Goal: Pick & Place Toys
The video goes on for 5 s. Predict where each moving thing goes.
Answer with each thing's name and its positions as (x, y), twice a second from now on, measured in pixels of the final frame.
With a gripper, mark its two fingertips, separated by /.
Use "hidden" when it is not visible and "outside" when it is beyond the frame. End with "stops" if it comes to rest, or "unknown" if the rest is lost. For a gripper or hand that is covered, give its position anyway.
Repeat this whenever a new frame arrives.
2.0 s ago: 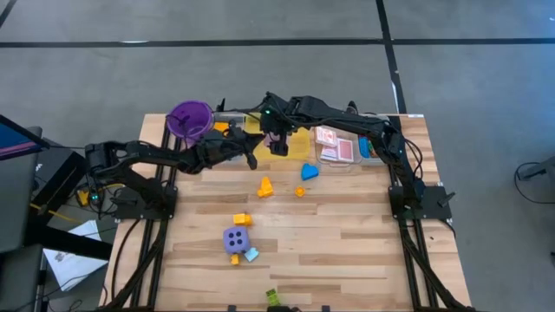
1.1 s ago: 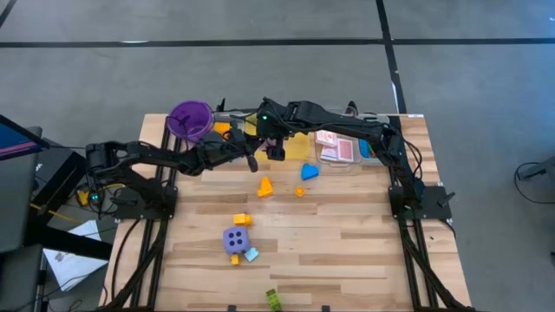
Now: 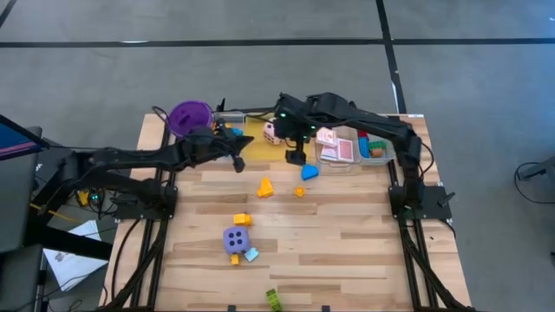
robot's left gripper: (254, 138)/(254, 138) (236, 137)/(236, 137) (240, 145)/(240, 145) (245, 145)/(246, 149) (258, 149)/(260, 164) (258, 149)/(261, 165) (258, 149)/(261, 165) (258, 149)/(261, 165) stops
robot's right gripper: (287, 157)/(290, 135) (306, 180)/(307, 157) (301, 183)/(302, 164) (300, 179)/(303, 161) (301, 180)/(306, 167) (302, 185)/(311, 167) (313, 190)/(324, 173) (313, 194)/(324, 176) (306, 198)/(316, 182) (289, 202)/(299, 185) (285, 205)/(293, 188)

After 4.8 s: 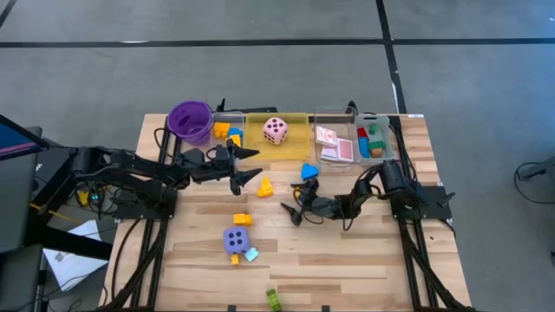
small round orange toy: (300, 192) (300, 192) (299, 192) hidden hidden hidden hidden (375, 136) stops
robot's right gripper: (284, 205)/(294, 188) (286, 201)/(293, 188) (289, 194)/(292, 189) (293, 186)/(297, 181) (324, 151)/(330, 148) (353, 132)/(359, 131) (369, 125)/(379, 123) (336, 142)/(347, 135) (317, 178)/(323, 165) (316, 185)/(319, 173) (303, 185)/(306, 173)

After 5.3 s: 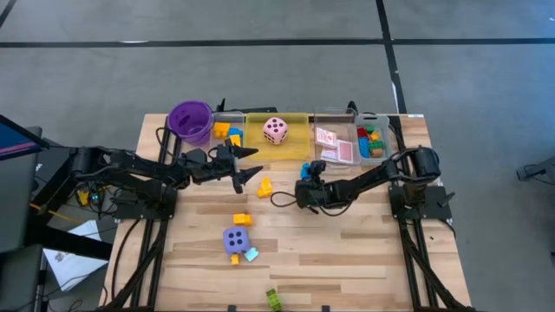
blue sloped block: (309, 172) (309, 172) (309, 172) (306, 174) (301, 174) (296, 161) (288, 156) (276, 162) (272, 160) stops
robot's right gripper: (302, 179)/(305, 168) (304, 177)/(306, 165) (305, 176)/(305, 165) (305, 170)/(305, 169) (293, 179)/(293, 179) (306, 150)/(306, 150) (280, 156)/(280, 156) (274, 154)/(274, 154) (270, 154)/(270, 154) stops

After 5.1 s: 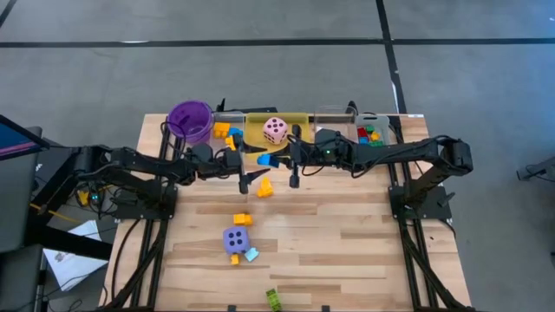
blue sloped block: (268, 160) (266, 161) (259, 150) (245, 136) (228, 134) (222, 145) stops
robot's left gripper: (268, 151)/(271, 169) (269, 157)/(270, 165) (267, 152)/(269, 160) (244, 133)/(248, 138) (223, 121)/(231, 127) (242, 132)/(250, 143) (262, 171)/(263, 188) (257, 182)/(261, 201) (259, 180)/(264, 198) (260, 174)/(265, 193) (264, 175)/(269, 194)
robot's right gripper: (267, 155)/(267, 155) (266, 155)/(266, 155) (266, 158)/(267, 151) (273, 141)/(276, 135) (276, 142)/(279, 135) (279, 156)/(282, 149) (311, 160)/(314, 154) (310, 167)/(314, 161) (310, 165)/(314, 159) (312, 157)/(316, 152) (312, 157)/(315, 151)

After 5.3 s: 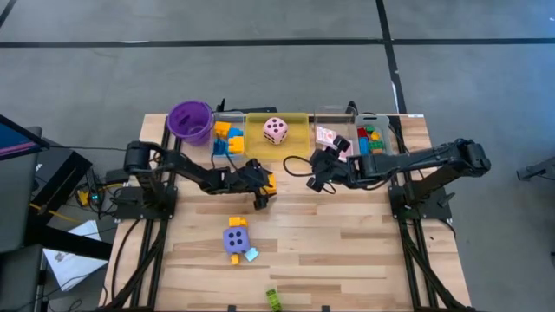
orange sloped block: (269, 185) (270, 185) (270, 186) (270, 185) (258, 168) (237, 140) (227, 126) (233, 127) stops
robot's left gripper: (271, 175)/(276, 194) (271, 175)/(275, 194) (271, 175)/(275, 194) (271, 184)/(272, 193) (260, 148)/(264, 154) (223, 123)/(230, 127) (219, 120)/(230, 127) (235, 128)/(246, 137) (269, 162)/(269, 178) (272, 198)/(266, 222) (279, 257)/(264, 280)
robot's right gripper: (311, 158)/(315, 152) (311, 159)/(315, 153) (311, 159)/(315, 153) (311, 159)/(315, 153) (307, 158)/(312, 152) (302, 155)/(306, 150) (302, 155)/(306, 150) (299, 169)/(302, 162) (326, 173)/(330, 167) (309, 205)/(310, 199) (310, 207)/(312, 200)

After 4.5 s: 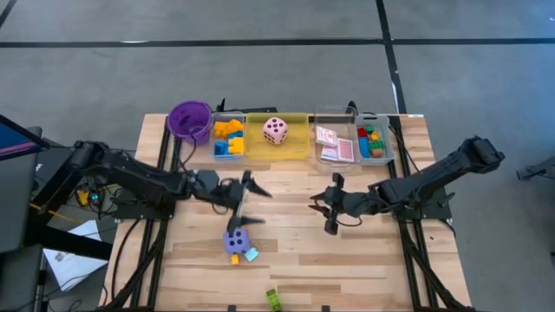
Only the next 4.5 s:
lime green block: (274, 301) (274, 301) (274, 301) (274, 301) (274, 301) (273, 301) (278, 289) (289, 256) (287, 209) (294, 198)
robot's left gripper: (272, 198)/(266, 222) (279, 257)/(264, 280) (279, 288)/(260, 307) (283, 292)/(265, 308) (279, 292)/(262, 306) (273, 295)/(264, 303) (280, 289)/(274, 296) (289, 245)/(286, 253) (285, 205)/(284, 214) (290, 196)/(290, 203)
robot's right gripper: (309, 205)/(310, 199) (310, 207)/(312, 200) (310, 207)/(312, 202) (308, 207)/(311, 202) (310, 212)/(312, 207) (310, 213)/(312, 207) (310, 213)/(312, 207) (309, 212)/(311, 206) (308, 216)/(309, 208) (304, 194)/(306, 187)

